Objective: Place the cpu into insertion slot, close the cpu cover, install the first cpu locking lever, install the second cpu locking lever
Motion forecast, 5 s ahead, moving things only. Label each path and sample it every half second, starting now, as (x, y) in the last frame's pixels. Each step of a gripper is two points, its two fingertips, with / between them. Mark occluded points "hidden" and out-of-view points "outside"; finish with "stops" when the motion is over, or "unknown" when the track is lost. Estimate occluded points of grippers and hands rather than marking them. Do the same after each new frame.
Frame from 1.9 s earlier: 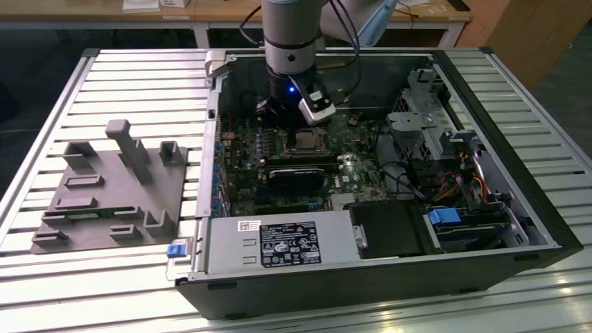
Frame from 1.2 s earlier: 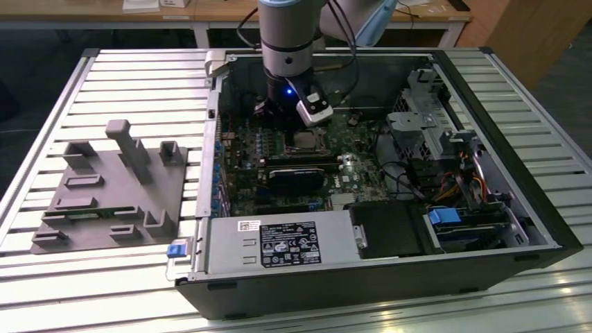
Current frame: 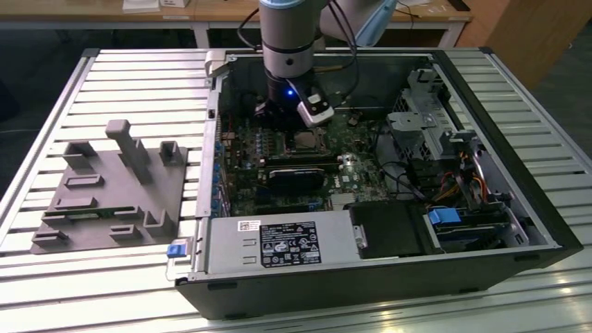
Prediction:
gripper: (292, 142)/(291, 142) (292, 142)/(292, 142) (292, 139)/(292, 139) (292, 138)/(292, 138) (295, 138)/(295, 138) (302, 137)/(302, 137) (303, 137)/(303, 137) (304, 133)/(304, 133) (304, 128)/(304, 128) stops

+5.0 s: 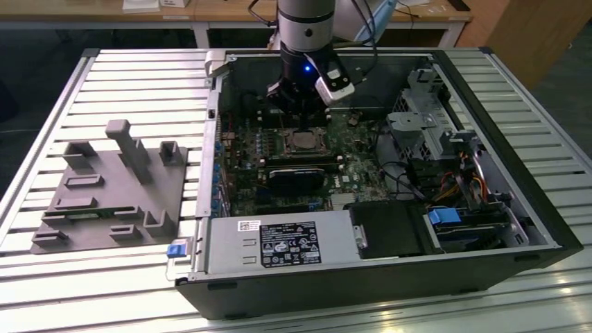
gripper: (304, 127)/(304, 127) (304, 127)/(304, 127) (303, 127)/(302, 127) (297, 127)/(297, 127) (290, 127)/(290, 127) (284, 128)/(284, 128) (280, 128)/(280, 128) (280, 126)/(280, 126) (280, 123)/(280, 123) (280, 122)/(280, 122) (278, 118)/(278, 118)

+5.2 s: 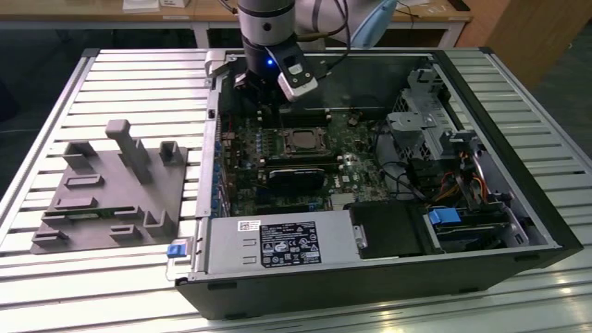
metal CPU locking lever: (280, 118) (280, 118) (280, 118) (280, 118) (280, 118) (282, 118) (285, 118) (296, 121) stops
gripper: (277, 116)/(277, 116) (275, 114)/(275, 114) (273, 111)/(273, 111) (273, 107)/(272, 107) (273, 107)/(273, 107) (275, 106)/(275, 106) (282, 106)/(282, 106) (290, 106)/(290, 106) (293, 106)/(293, 106) stops

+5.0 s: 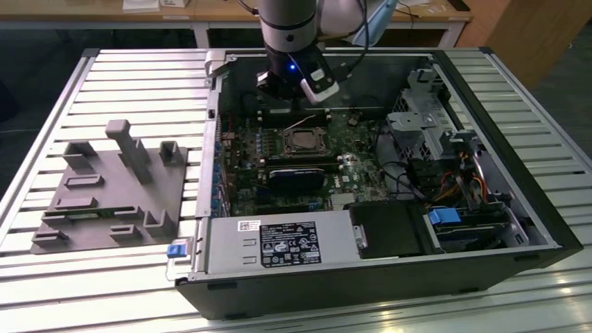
gripper: (297, 107)/(297, 107) (301, 108)/(301, 108) (304, 108)/(304, 108) (306, 109)/(305, 109) (305, 112)/(305, 112) (305, 115)/(305, 115) (305, 116)/(305, 116) stops

